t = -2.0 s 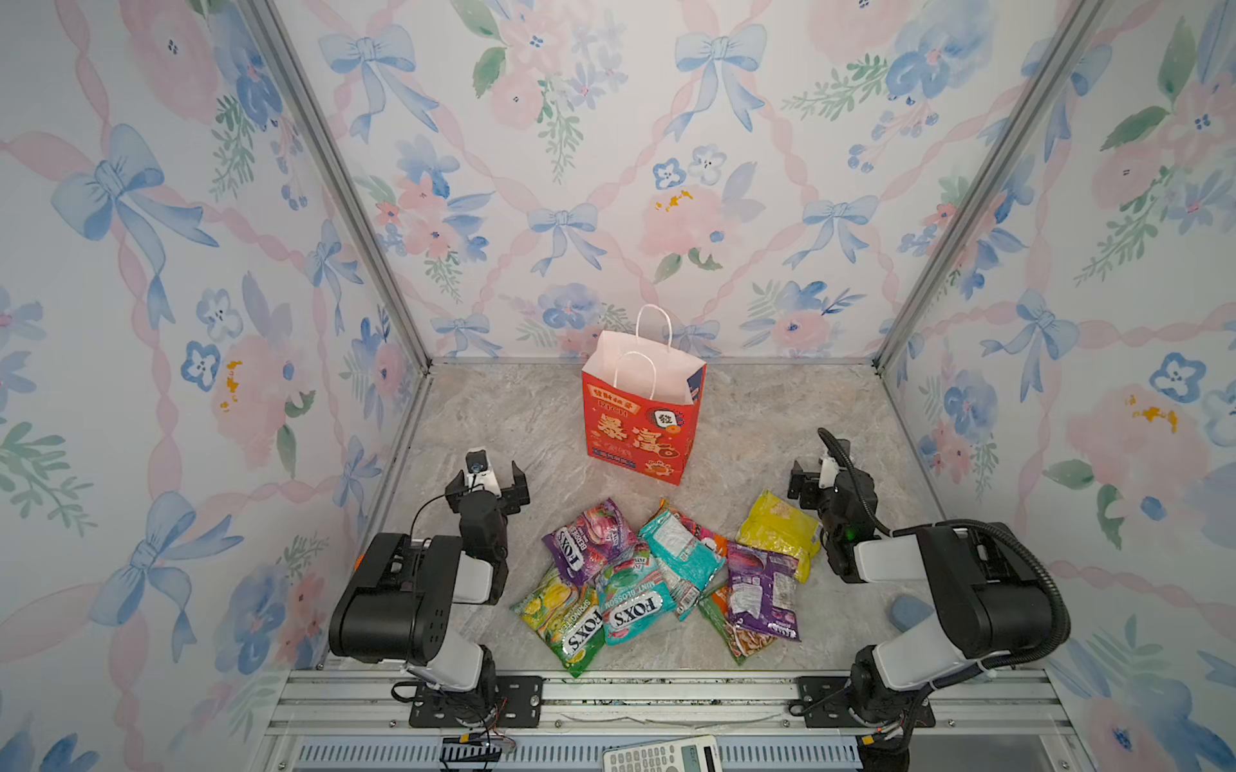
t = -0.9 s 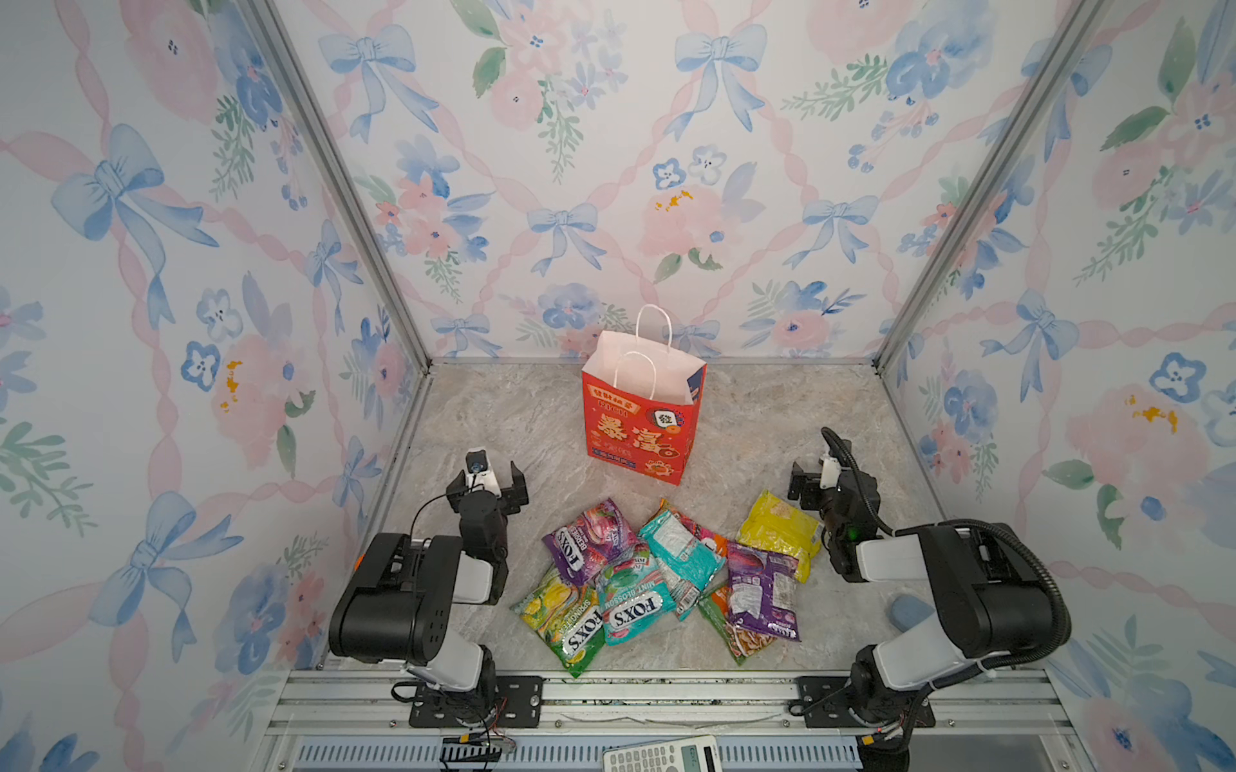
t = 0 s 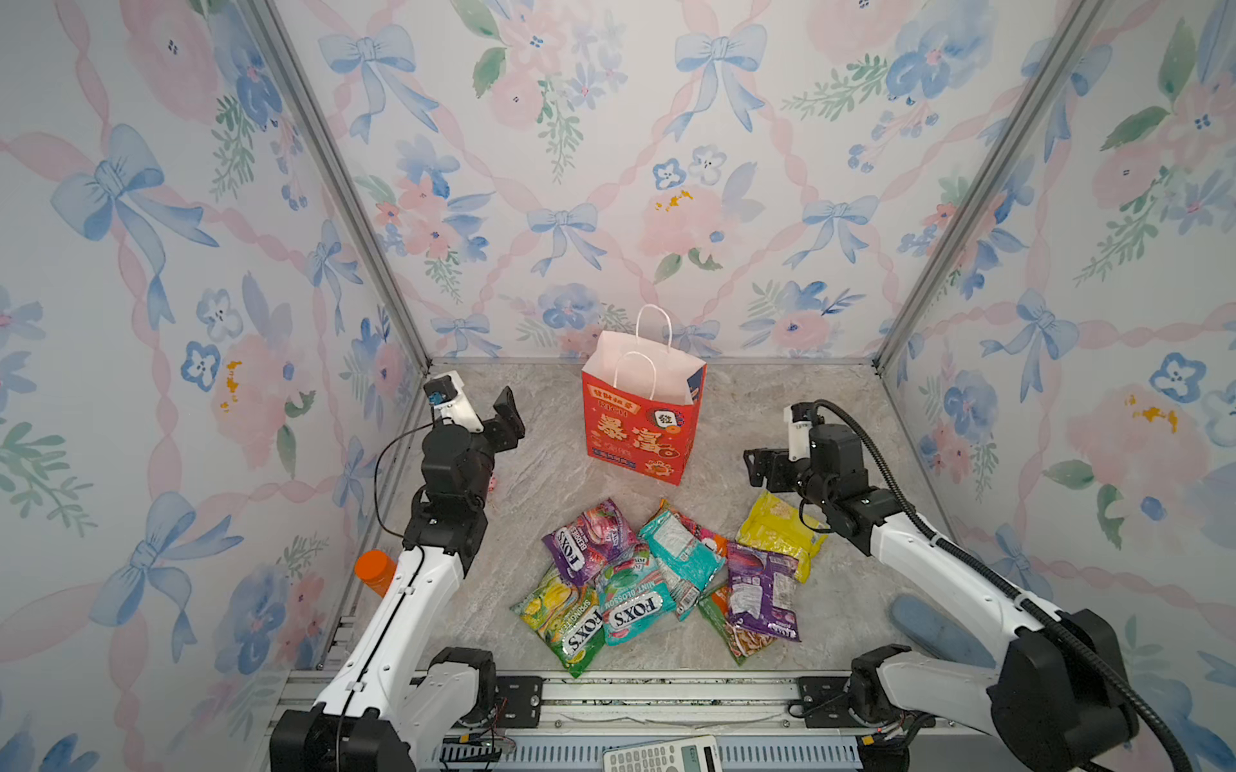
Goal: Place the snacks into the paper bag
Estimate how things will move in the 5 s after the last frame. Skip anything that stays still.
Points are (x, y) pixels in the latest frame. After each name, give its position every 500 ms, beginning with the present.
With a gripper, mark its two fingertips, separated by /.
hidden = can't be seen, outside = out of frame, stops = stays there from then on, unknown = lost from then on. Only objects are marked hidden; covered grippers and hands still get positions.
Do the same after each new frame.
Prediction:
red paper bag: (643, 405) (643, 405) (643, 405) (643, 405) (642, 405) (631, 407) (603, 423) stops
robot's left gripper: (470, 400)/(509, 390) (521, 349)/(551, 345) (567, 332)/(589, 330) (585, 338)/(606, 339) (591, 351)/(602, 352) (582, 355)/(582, 355) (541, 395)/(547, 394) (500, 391)/(538, 387) (529, 369)/(560, 379) (535, 362)/(563, 376) (545, 369)/(566, 381)
robot's right gripper: (745, 455)/(787, 454) (694, 505)/(728, 496) (687, 514)/(718, 506) (687, 517)/(717, 510) (687, 518)/(715, 511) (687, 517)/(713, 510) (672, 510)/(698, 503) (667, 485)/(691, 483) (676, 479)/(699, 477) stops

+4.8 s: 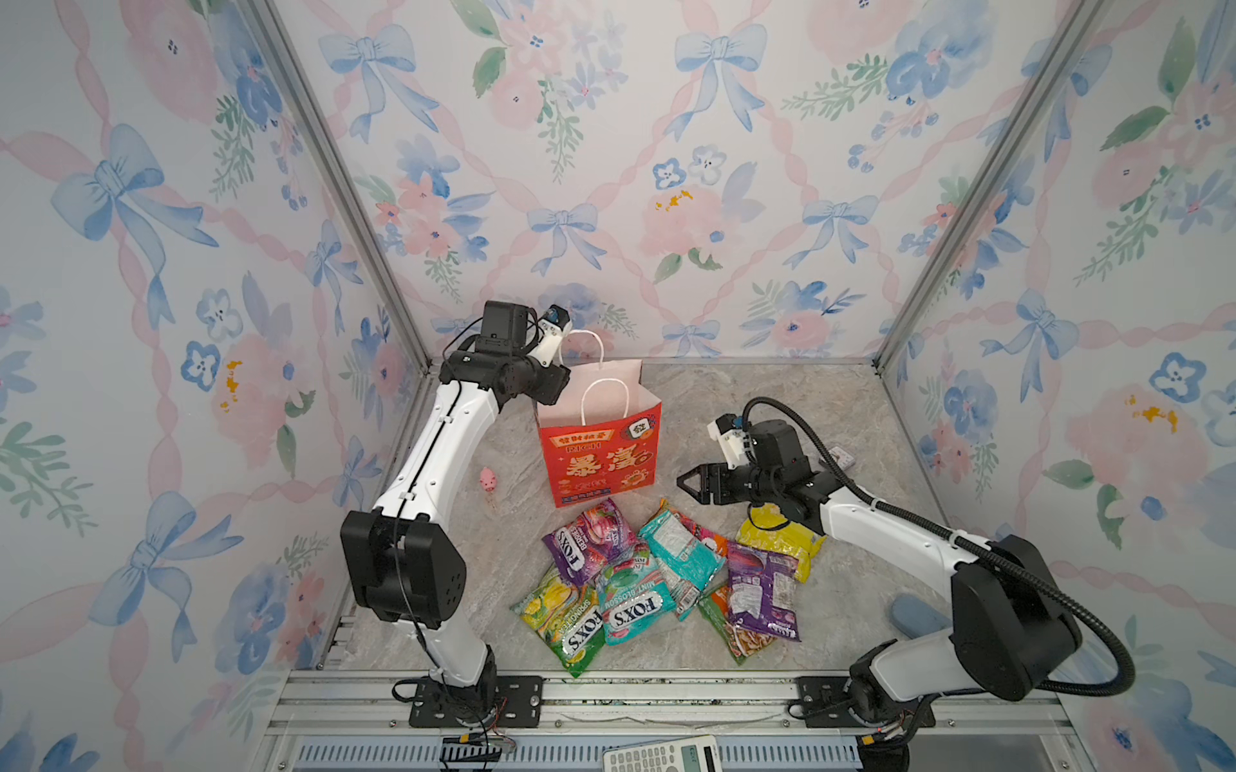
red paper bag: (599, 427) (600, 428) (582, 415) stops
teal and white snack pouch: (682, 558) (682, 558) (682, 558) (682, 558) (682, 558) (682, 558) (680, 558) (677, 545) (681, 482) (686, 390) (672, 311)
robot's left gripper: (543, 367)/(568, 381) (551, 373)/(559, 377) (542, 384)/(542, 384) (521, 395)/(540, 400) (520, 387)/(542, 392) (532, 384)/(534, 384) (537, 384)/(537, 384) stops
robot's right gripper: (679, 482)/(702, 479) (680, 484)/(701, 482) (678, 487)/(697, 486) (674, 484)/(692, 483) (680, 507)/(700, 503) (685, 537)/(706, 532) (682, 551)/(696, 545) (688, 539)/(688, 539) (699, 469)/(699, 469) (712, 376)/(713, 376) (697, 305)/(698, 305)

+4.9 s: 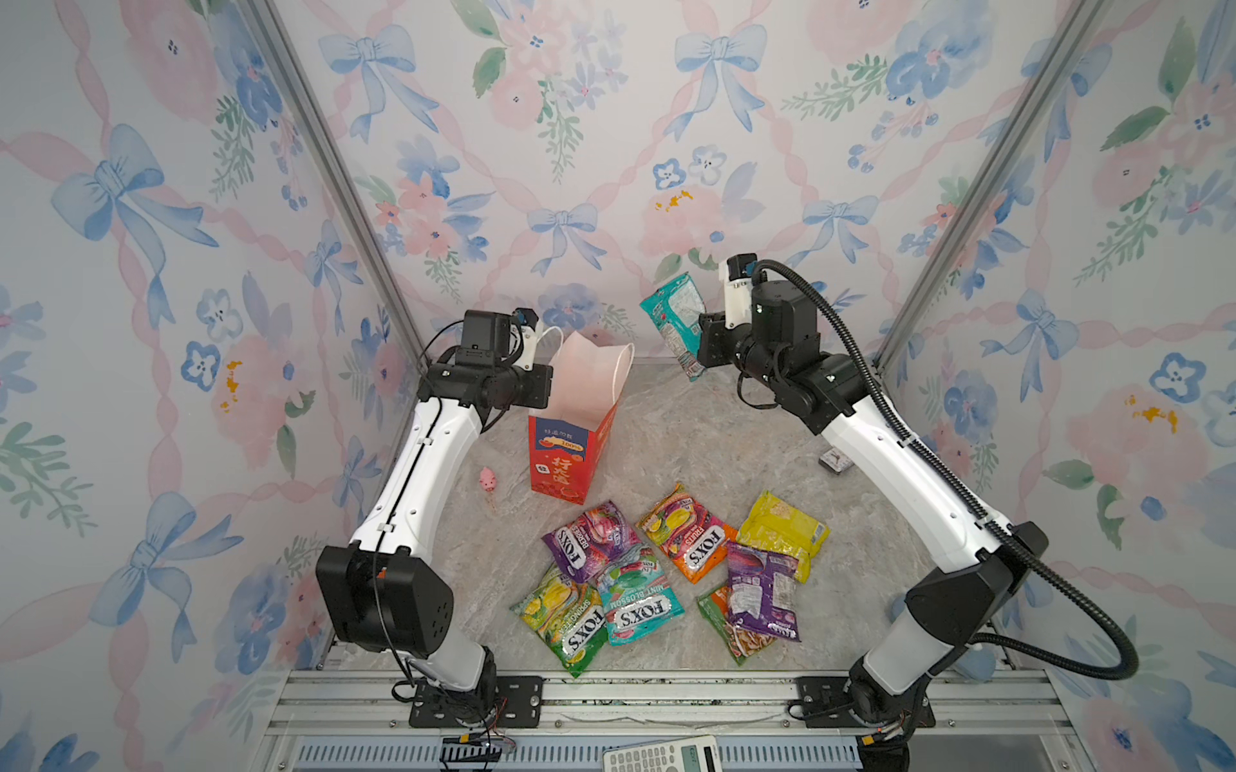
teal and white snack pouch: (680, 320) (640, 275) (587, 282) (585, 335) (596, 347) (599, 361) (595, 371) (593, 378) hidden hidden hidden
robot's right gripper: (703, 317)/(704, 317) (661, 268)/(663, 267) (608, 281)/(610, 281) (602, 329)/(603, 329) (618, 337)/(620, 337) (617, 358)/(618, 358) (613, 363)/(614, 363) (612, 369)/(614, 369) (584, 365)/(609, 360) (576, 394)/(610, 374) (616, 442)/(638, 425)

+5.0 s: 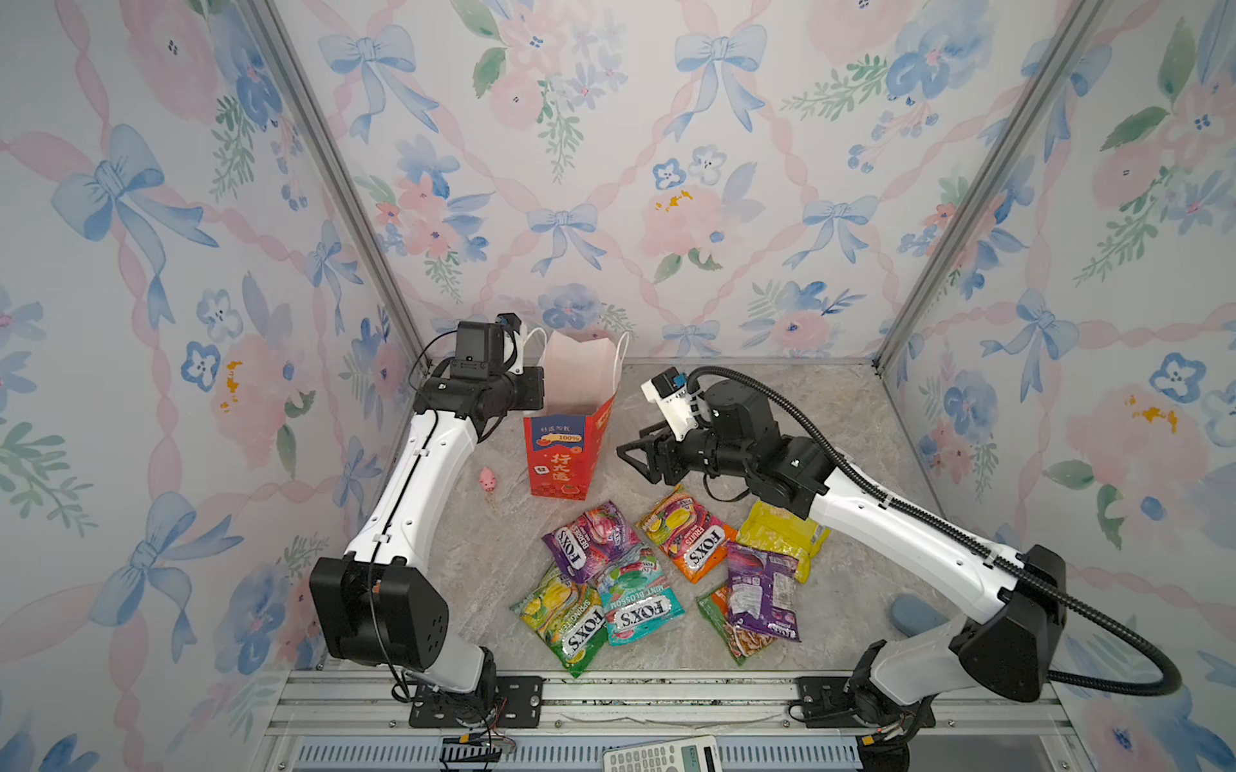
teal Fox's candy bag: (630, 594) (630, 594) (630, 594) (629, 594) (641, 572) (667, 528) (679, 452) (671, 363) (663, 288) (629, 279) (603, 337)
robot's right gripper: (619, 450)/(641, 434) (660, 546)/(682, 538) (664, 586)/(685, 583) (654, 593)/(674, 591) (660, 580)/(661, 579) (681, 522)/(682, 522) (694, 463)/(694, 463) (684, 364)/(685, 364) (677, 297)/(679, 296) (633, 288)/(634, 287) (609, 351)/(610, 351)

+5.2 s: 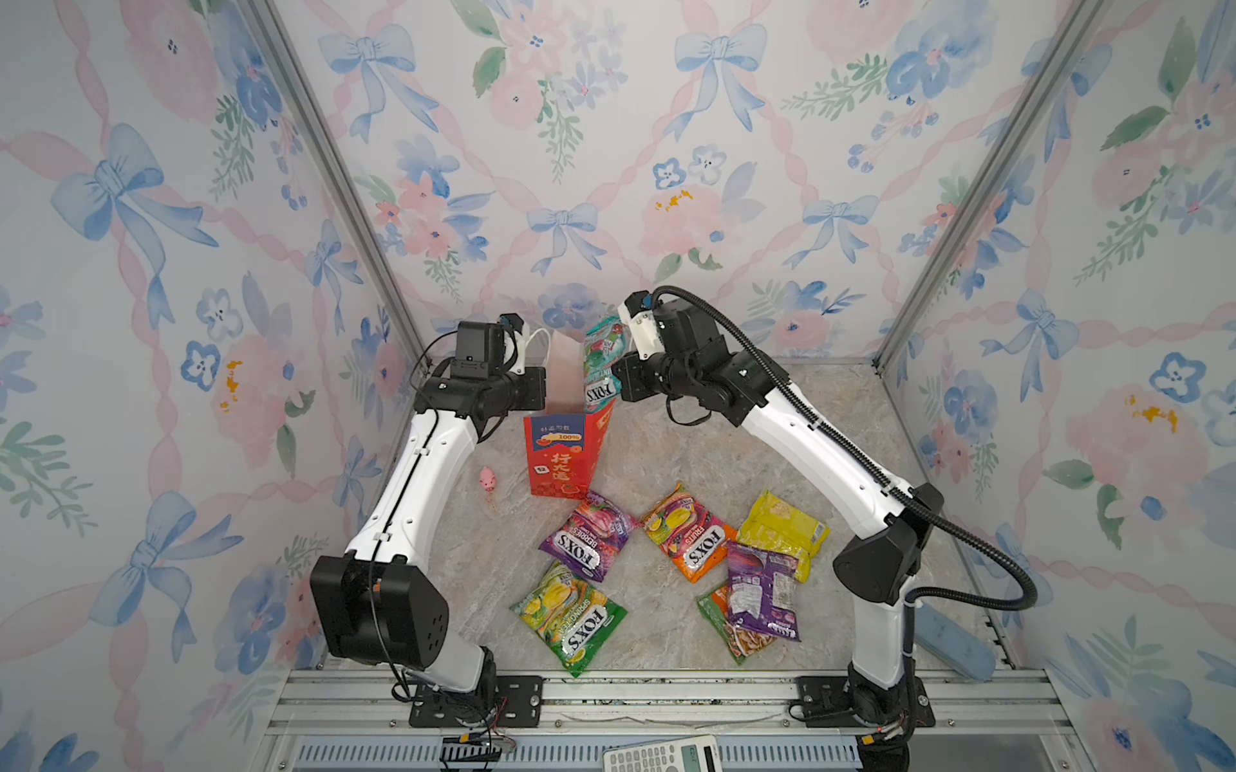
teal Fox's candy bag: (608, 363) (608, 362) (596, 367) (591, 370) (591, 374) (589, 374) (591, 380) (595, 396) (593, 409) stops
robot's right gripper: (614, 368)/(615, 368) (615, 371)/(616, 370) (601, 375)/(602, 375) (597, 375)/(598, 374) (598, 384)/(599, 384) (595, 381)/(596, 381) (596, 386)/(598, 386) (593, 382)/(601, 380) (583, 373)/(601, 368) (608, 415)/(624, 407) (707, 534)/(737, 529)

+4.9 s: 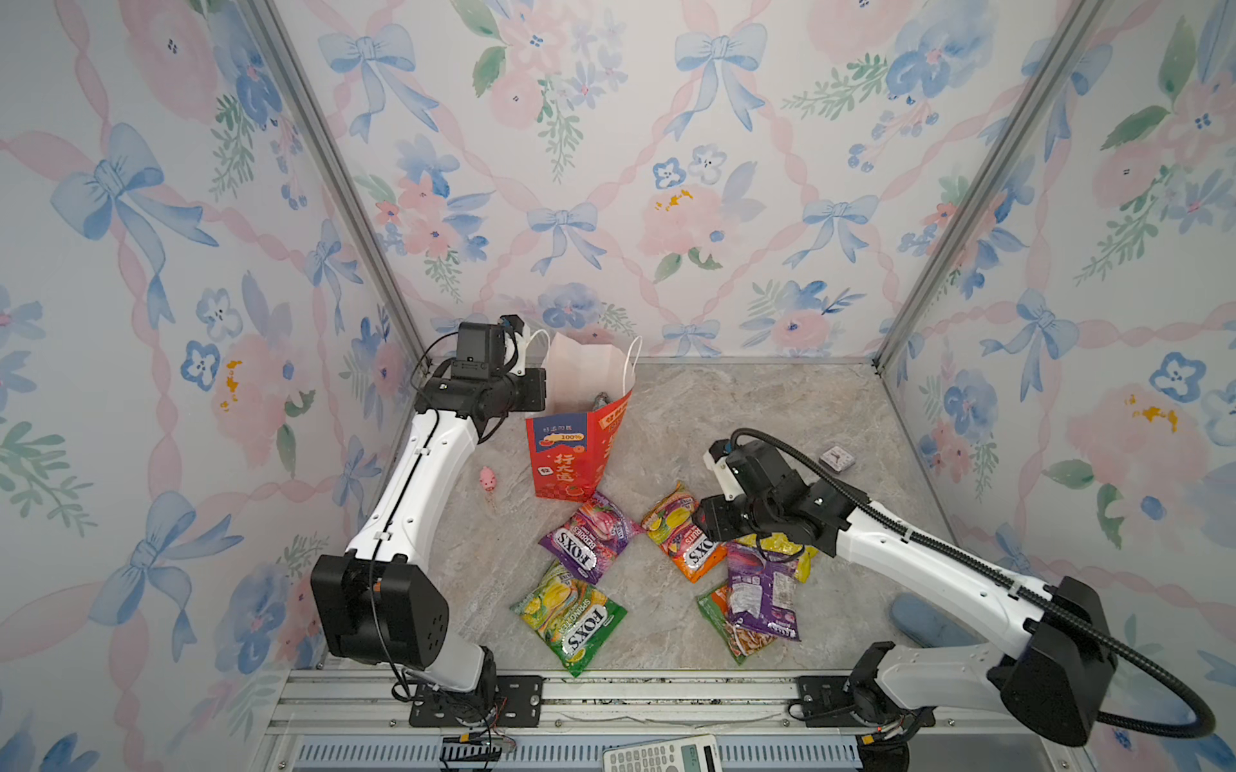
purple and white snack pouch: (763, 591) (763, 591) (763, 591) (738, 579) (731, 573) (733, 560) (733, 523) (715, 449) (679, 358) (621, 327) (597, 334)
green and orange food packet: (744, 616) (744, 616) (744, 616) (721, 607) stops
robot's right gripper: (694, 519)/(716, 513) (758, 554)/(805, 566) (756, 591)/(791, 611) (734, 575)/(761, 592) (738, 573)/(754, 583) (744, 562)/(747, 563) (746, 526)/(749, 527) (725, 447)/(727, 447) (693, 358)/(696, 358) (634, 323)/(637, 323) (608, 334)/(611, 333)

